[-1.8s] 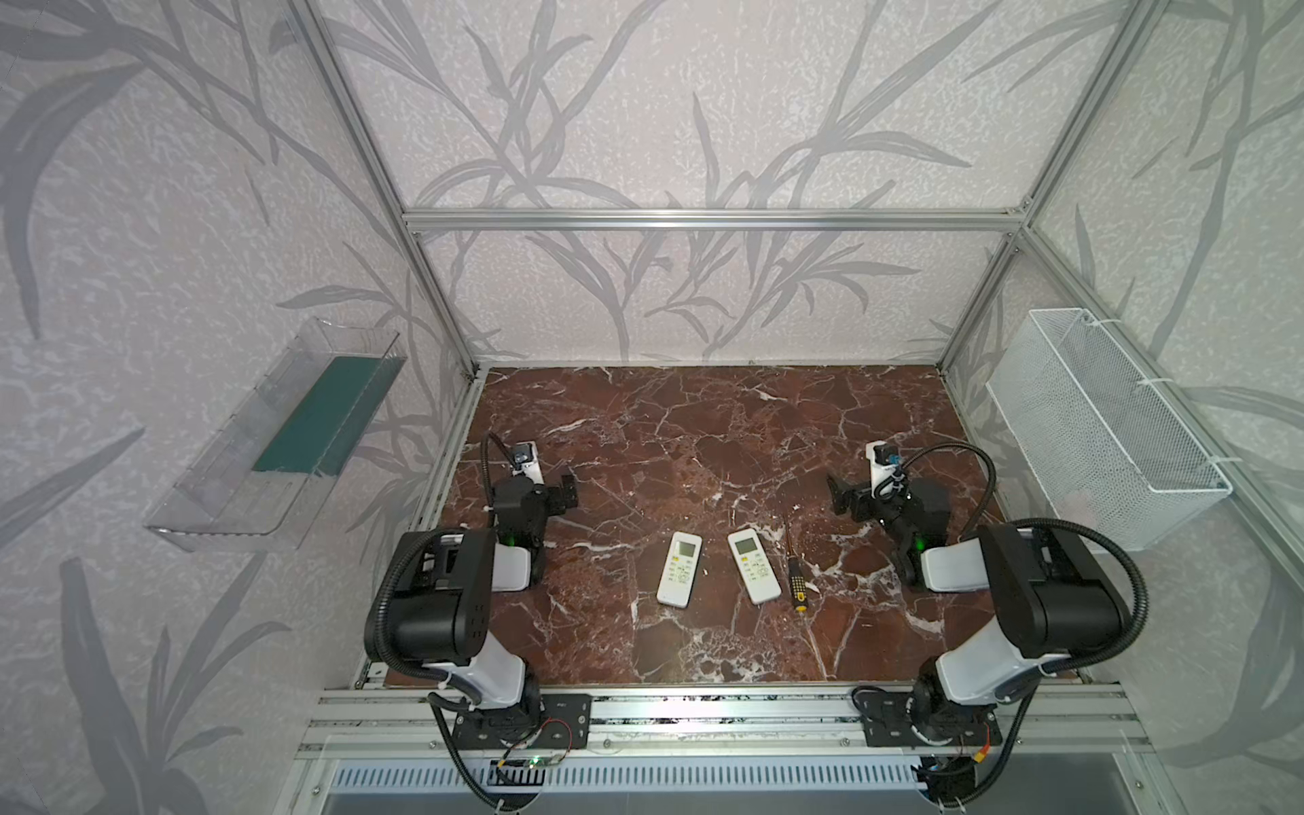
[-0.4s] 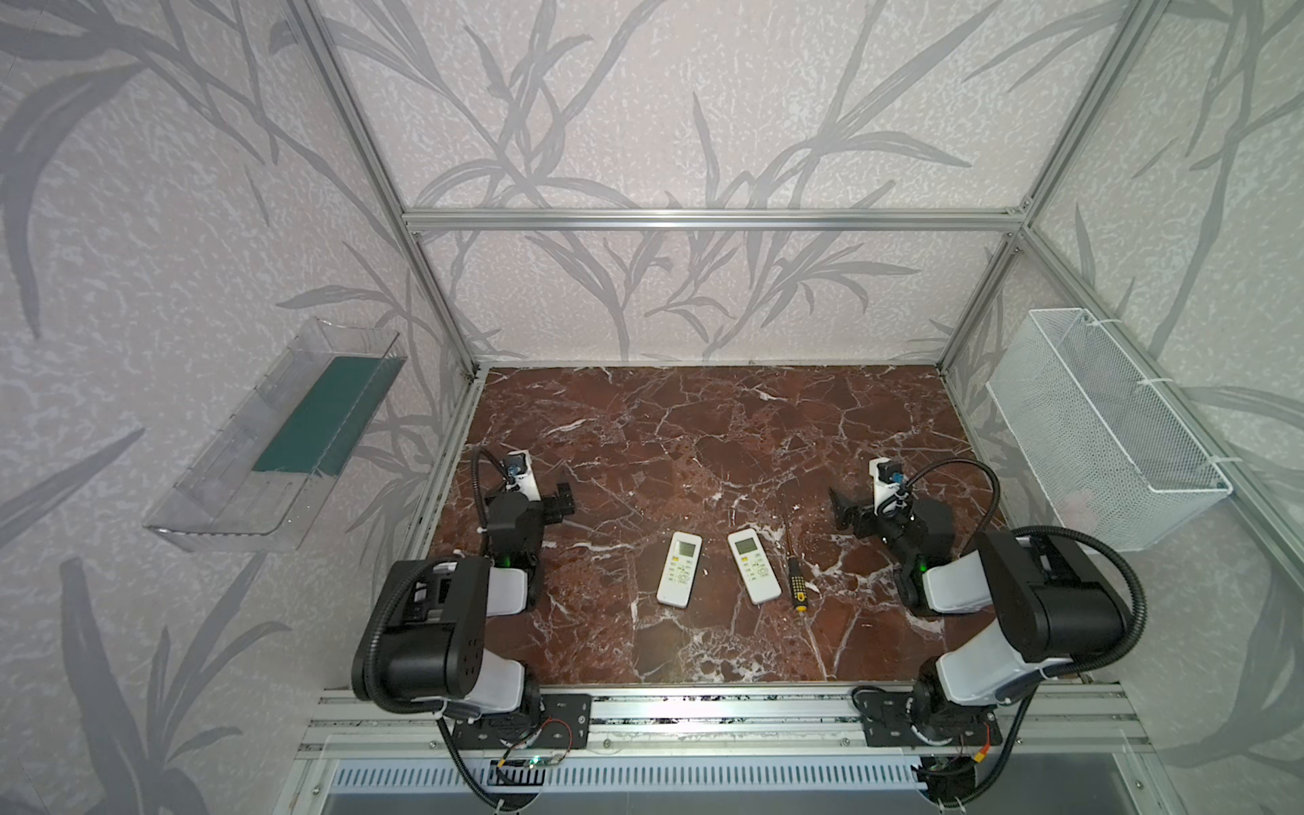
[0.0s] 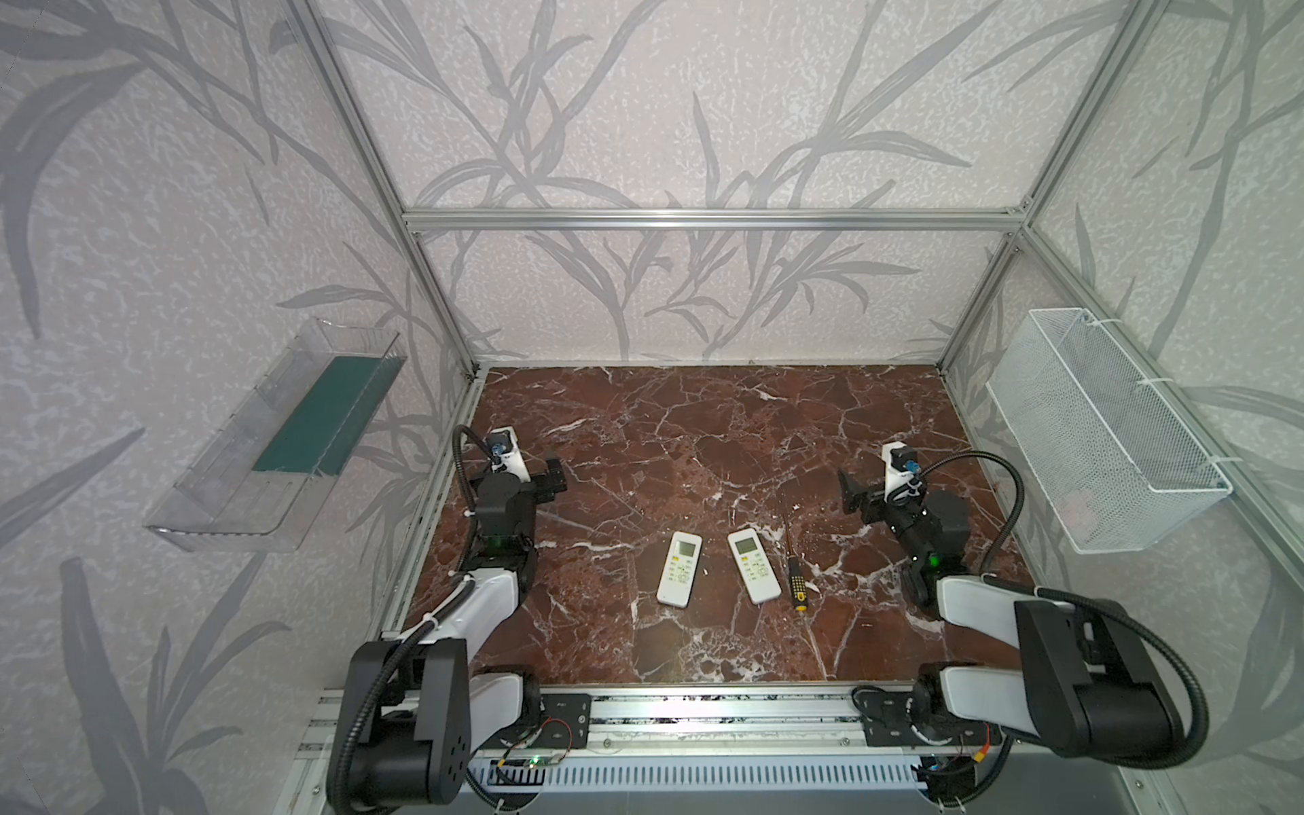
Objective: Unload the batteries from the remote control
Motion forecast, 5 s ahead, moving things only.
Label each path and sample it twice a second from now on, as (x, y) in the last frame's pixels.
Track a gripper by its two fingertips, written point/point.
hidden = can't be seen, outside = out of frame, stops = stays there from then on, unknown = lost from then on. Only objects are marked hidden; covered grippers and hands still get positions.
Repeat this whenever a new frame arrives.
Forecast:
white remote control with yellow batteries: (678, 568) (678, 568) (678, 568) (678, 568) (676, 567) (678, 562) (689, 536) (703, 491) (709, 486) (711, 477) (711, 463)
robot's left gripper: (496, 458)/(549, 448) (566, 471)/(614, 464) (617, 518)/(665, 518) (650, 543)/(695, 550) (665, 543)/(699, 551) (673, 542)/(696, 547) (682, 504)/(706, 503) (693, 464)/(712, 456) (697, 458)/(716, 450) (698, 452)/(716, 445) (676, 459)/(714, 440)
robot's right gripper: (838, 470)/(886, 458) (808, 464)/(855, 451) (776, 506)/(823, 495) (776, 509)/(822, 499) (775, 507)/(822, 497) (775, 505)/(821, 495) (751, 514)/(791, 499) (709, 514)/(739, 500) (702, 500)/(720, 491) (708, 496)/(716, 492) (722, 484)/(729, 477)

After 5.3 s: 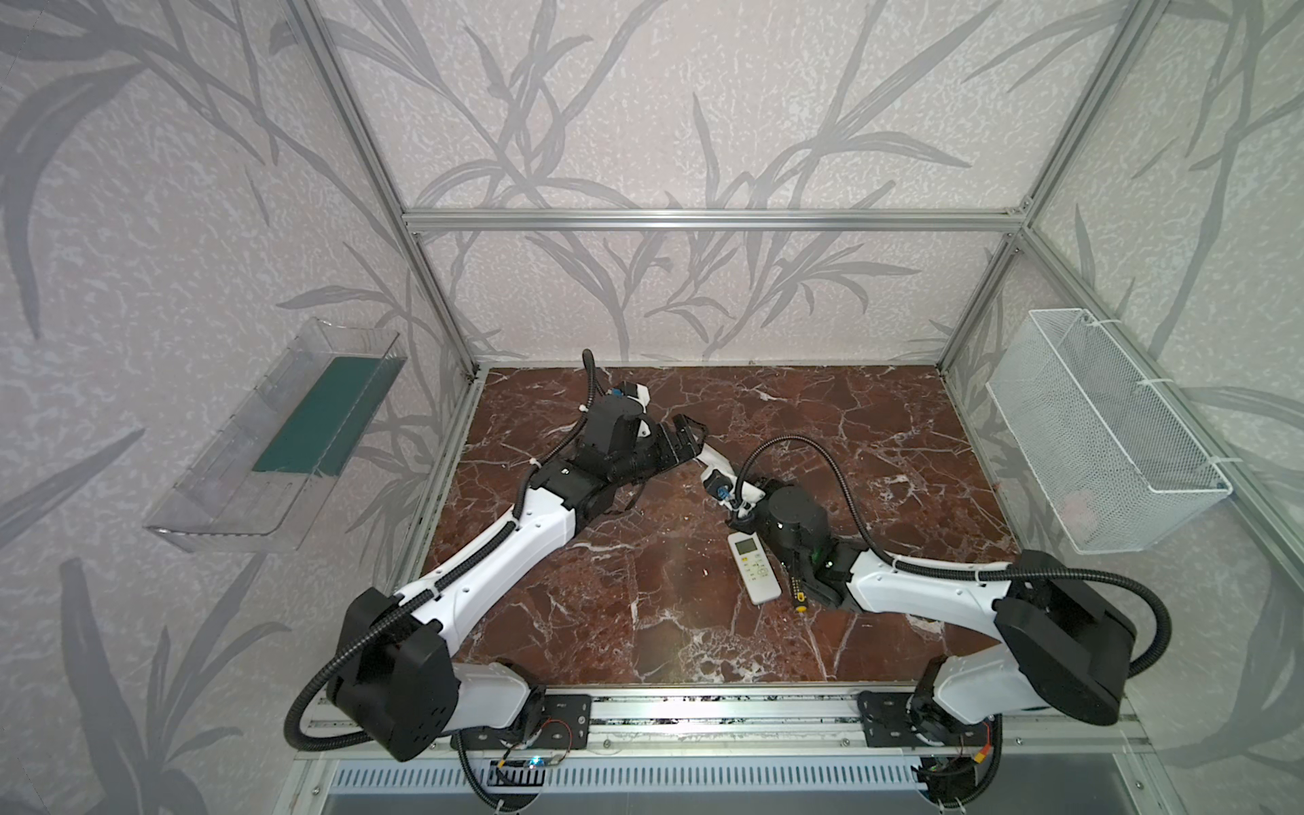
robot's left gripper: (668, 449)/(706, 429) (679, 445)/(693, 436) (687, 440)/(692, 435) (659, 437)/(662, 433) (670, 431)/(672, 427) (675, 432)/(677, 429) stops
robot's right gripper: (724, 471)/(730, 463) (717, 464)/(723, 458) (711, 469)/(728, 452) (712, 495)/(750, 453) (724, 476)/(764, 461) (714, 458)/(741, 460) (713, 451)/(731, 456) (712, 446)/(723, 449) (718, 442)/(727, 445) stops

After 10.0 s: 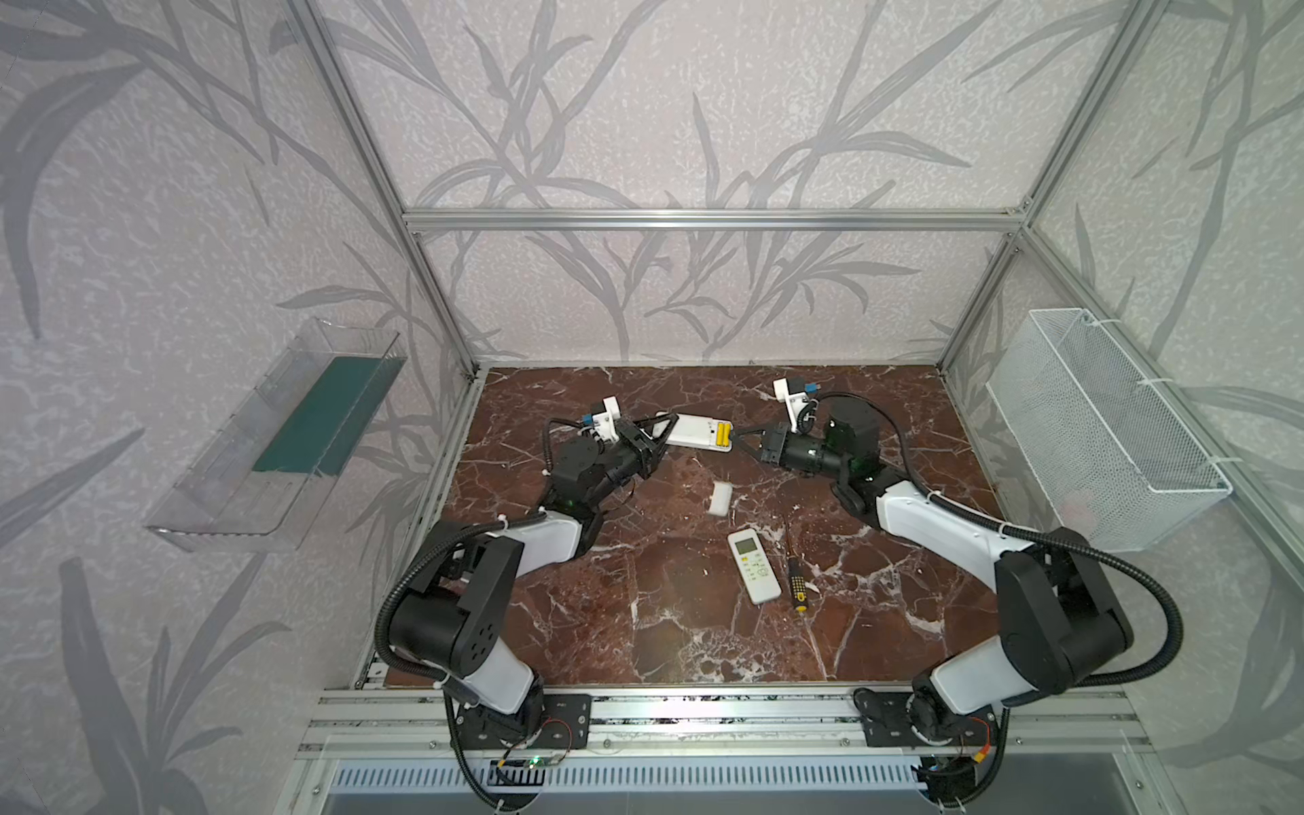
white remote control with yellow batteries: (695, 432) (688, 444) (686, 456) (688, 468) (688, 475) (687, 475) (685, 488) (684, 525) (678, 548) stops
robot's left gripper: (677, 421)/(676, 416) (672, 423)/(672, 419) (671, 451)/(673, 447) (678, 462)/(681, 459) (679, 463)/(682, 461) (678, 465)/(681, 463) (643, 484)/(669, 466) (590, 487)/(629, 466) stops
robot's right gripper: (729, 435)/(730, 436) (732, 446)/(736, 447) (720, 479)/(743, 461) (683, 500)/(703, 460) (672, 493)/(689, 458) (674, 496)/(685, 471) (678, 506)/(685, 480) (675, 546)/(676, 518) (672, 566)/(670, 538) (671, 576)/(669, 542) (679, 558)/(689, 514)

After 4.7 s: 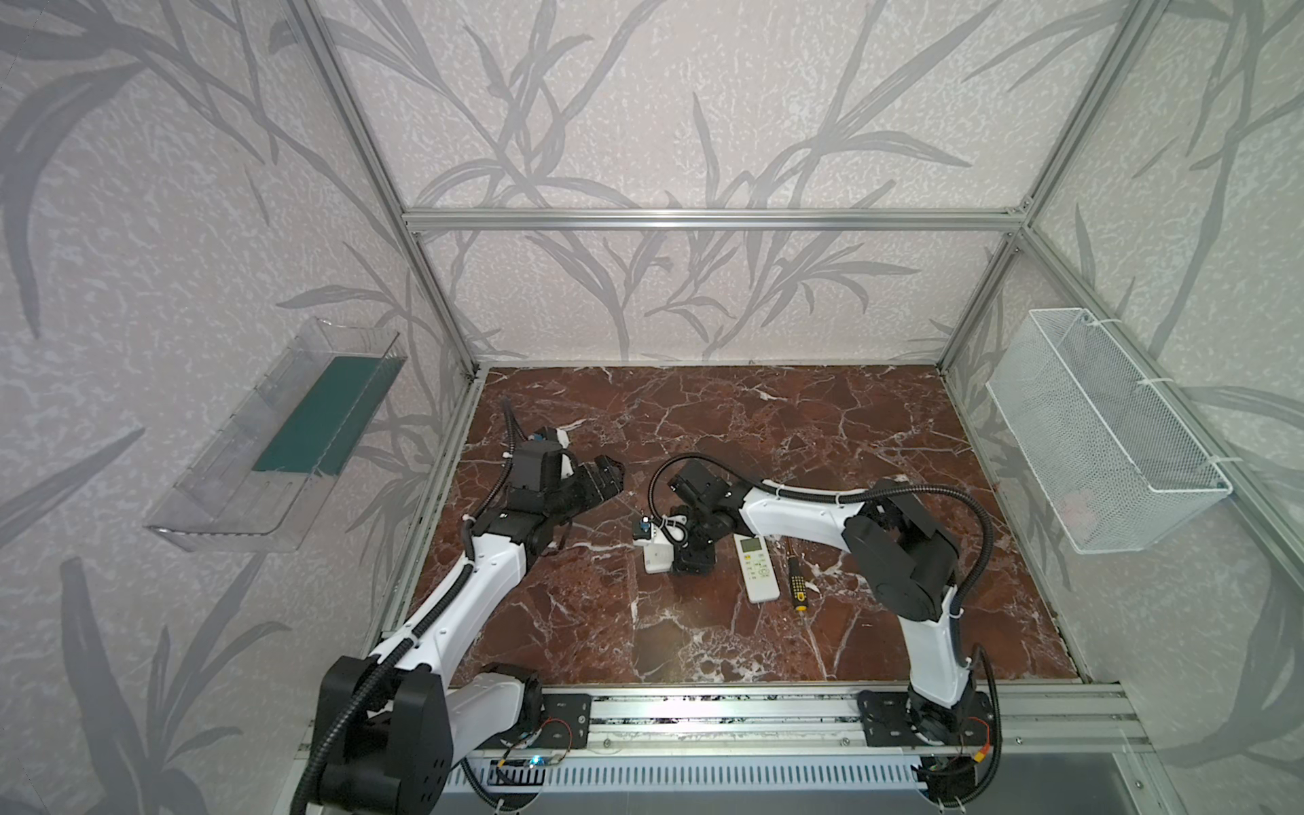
black and yellow screwdriver: (797, 579) (797, 579) (797, 579) (797, 579) (796, 578) (780, 557) (748, 529) (735, 523) (729, 513) (726, 497) (721, 486)
robot's left gripper: (582, 489)/(621, 467) (586, 487)/(624, 465) (594, 484)/(629, 464) (598, 480)/(632, 460) (601, 479)/(633, 458) (629, 482)/(656, 463) (676, 473)/(690, 461) (694, 466)/(699, 460) (697, 462)/(697, 461) (690, 444)/(690, 443) (677, 436)/(677, 435)
robot's right gripper: (670, 576)/(668, 538) (694, 531)/(717, 494) (768, 552)/(806, 540) (790, 585)/(819, 582) (794, 588)/(806, 586) (780, 557)/(792, 553) (744, 540)/(755, 533) (729, 536)/(739, 529) (724, 530)/(734, 522) (728, 509)/(751, 486) (726, 504)/(743, 484)

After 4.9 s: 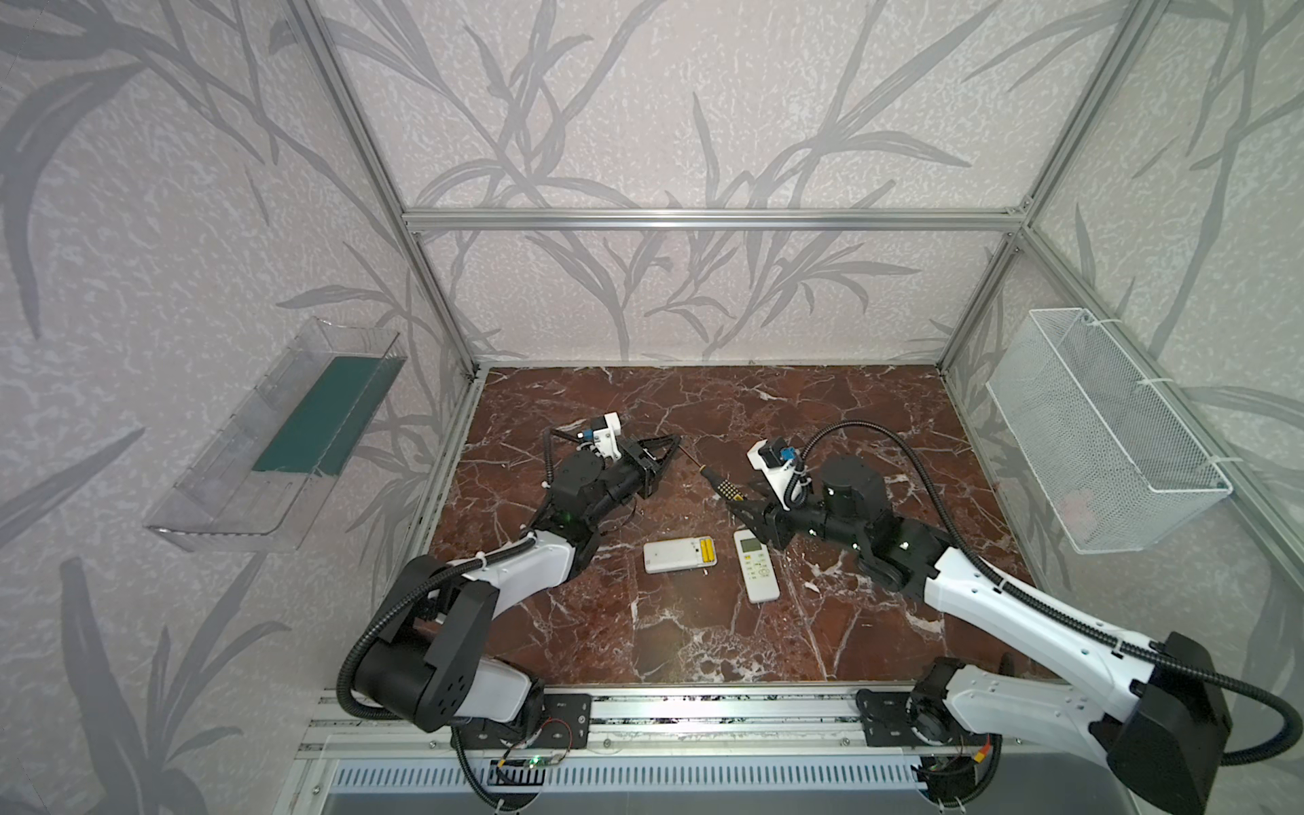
black and yellow screwdriver: (721, 487) (720, 483) (719, 480) (722, 479) (727, 479) (748, 491) (763, 501) (767, 508) (769, 525) (771, 538) (772, 546)
robot's left gripper: (678, 437)/(678, 437) (675, 434)/(675, 434) (676, 434)/(676, 434) (676, 439)/(676, 433) (651, 459)/(673, 430) (612, 472)/(658, 462) (616, 472)/(661, 494) (639, 492)/(663, 537) (651, 518)/(663, 564) (661, 528)/(670, 570) (663, 535)/(668, 562)
robot's right gripper: (727, 505)/(745, 484) (723, 502)/(739, 485) (721, 496)/(729, 487) (720, 496)/(729, 487) (733, 497)/(742, 487) (752, 500)/(762, 491) (765, 510)/(776, 502) (767, 519)/(778, 510) (772, 540)/(782, 531) (773, 556)/(783, 546) (773, 560)/(783, 551)

